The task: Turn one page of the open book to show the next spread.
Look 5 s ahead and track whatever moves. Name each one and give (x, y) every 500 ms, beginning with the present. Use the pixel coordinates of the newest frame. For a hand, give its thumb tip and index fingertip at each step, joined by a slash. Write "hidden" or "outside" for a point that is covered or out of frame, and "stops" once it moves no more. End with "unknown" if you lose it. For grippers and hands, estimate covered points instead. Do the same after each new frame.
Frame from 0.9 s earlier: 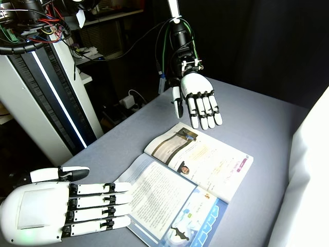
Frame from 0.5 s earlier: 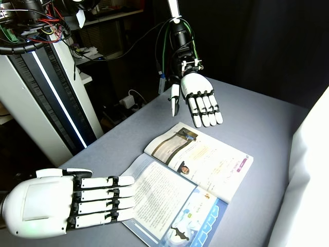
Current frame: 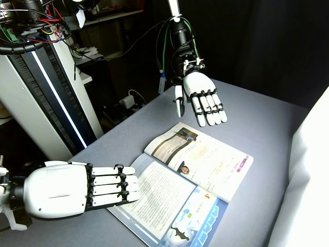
book page with blue border and text: (166, 203) (166, 203) (166, 203) (167, 202) (172, 199) (183, 186) (195, 164) (202, 158) (201, 155) (199, 158) (198, 161)
left white robot hand: (87, 166)/(134, 170) (90, 170)/(131, 176) (89, 175)/(127, 186) (94, 177)/(131, 188) (104, 174)/(140, 184) (120, 165)/(156, 173) (140, 143)/(175, 145) (153, 110)/(188, 103) (150, 90)/(184, 79) (129, 112)/(169, 105) (113, 132)/(156, 130)
right white robot hand: (180, 117)/(203, 126) (184, 113)/(208, 120) (184, 112)/(208, 118) (184, 112)/(209, 118) (184, 112)/(208, 117) (185, 109)/(210, 115) (191, 105)/(215, 110) (186, 106)/(214, 113) (189, 104)/(212, 116) (191, 101)/(217, 106) (189, 102)/(216, 104)

